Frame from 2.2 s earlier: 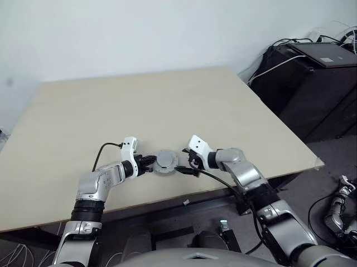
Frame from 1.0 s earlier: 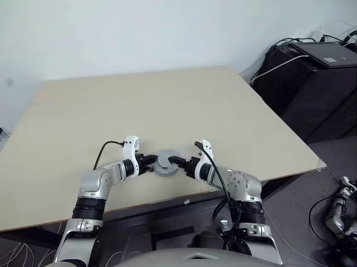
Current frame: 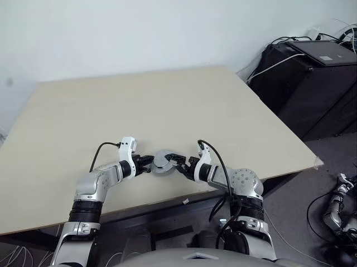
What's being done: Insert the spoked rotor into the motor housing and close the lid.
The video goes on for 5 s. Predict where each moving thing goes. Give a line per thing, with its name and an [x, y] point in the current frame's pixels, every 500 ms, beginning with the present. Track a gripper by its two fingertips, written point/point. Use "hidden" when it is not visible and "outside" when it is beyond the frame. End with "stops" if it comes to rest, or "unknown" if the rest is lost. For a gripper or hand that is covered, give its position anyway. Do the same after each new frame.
grey motor housing with lid: [163, 163] [164, 162] [164, 161] [162, 160] [163, 159] [166, 152] [164, 144] [155, 145] [151, 155] [154, 160] [150, 159]
left gripper: [155, 157]/[153, 167] [154, 157]/[153, 167] [154, 157]/[153, 167] [152, 157]/[152, 167] [152, 155]/[151, 164] [146, 148]/[145, 157] [138, 158]/[137, 166] [142, 161]/[145, 171] [142, 158]/[148, 169] [141, 156]/[148, 168] [145, 159]/[151, 171]
right gripper: [165, 156]/[172, 166] [162, 158]/[171, 166] [161, 158]/[169, 166] [165, 159]/[170, 165] [168, 159]/[172, 164] [172, 153]/[175, 158] [170, 145]/[173, 151] [162, 147]/[166, 153] [159, 157]/[163, 162] [161, 164]/[164, 168] [158, 163]/[161, 168]

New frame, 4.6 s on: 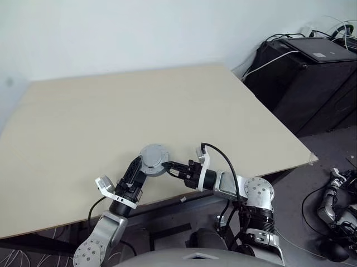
grey motor housing with lid: [154, 160] [149, 159] [144, 163] [141, 164] [130, 157] [121, 148] [115, 144] [115, 139] [116, 139] [113, 145] [113, 147]
left gripper: [142, 155]/[148, 168] [146, 160]/[152, 172] [145, 158]/[148, 171] [142, 156]/[144, 169] [132, 149]/[134, 161] [122, 141]/[124, 152] [117, 137]/[119, 146] [117, 131]/[118, 141] [119, 131]/[120, 141] [117, 137]/[118, 148] [120, 157]/[120, 164]
right gripper: [162, 164]/[165, 169] [157, 163]/[160, 167] [153, 167]/[156, 171] [150, 168]/[154, 173] [158, 165]/[161, 170] [168, 168]/[179, 160] [172, 171]/[188, 153] [175, 172]/[191, 155] [177, 173]/[193, 157] [176, 173]/[192, 156] [174, 173]/[190, 157]

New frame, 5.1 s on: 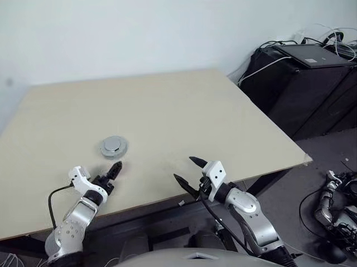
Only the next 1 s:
left gripper: [120, 161]/[121, 167] [125, 161]/[146, 168] [124, 159]/[148, 165]
right gripper: [173, 174]/[189, 157] [175, 172]/[191, 157] [186, 167]/[206, 155]

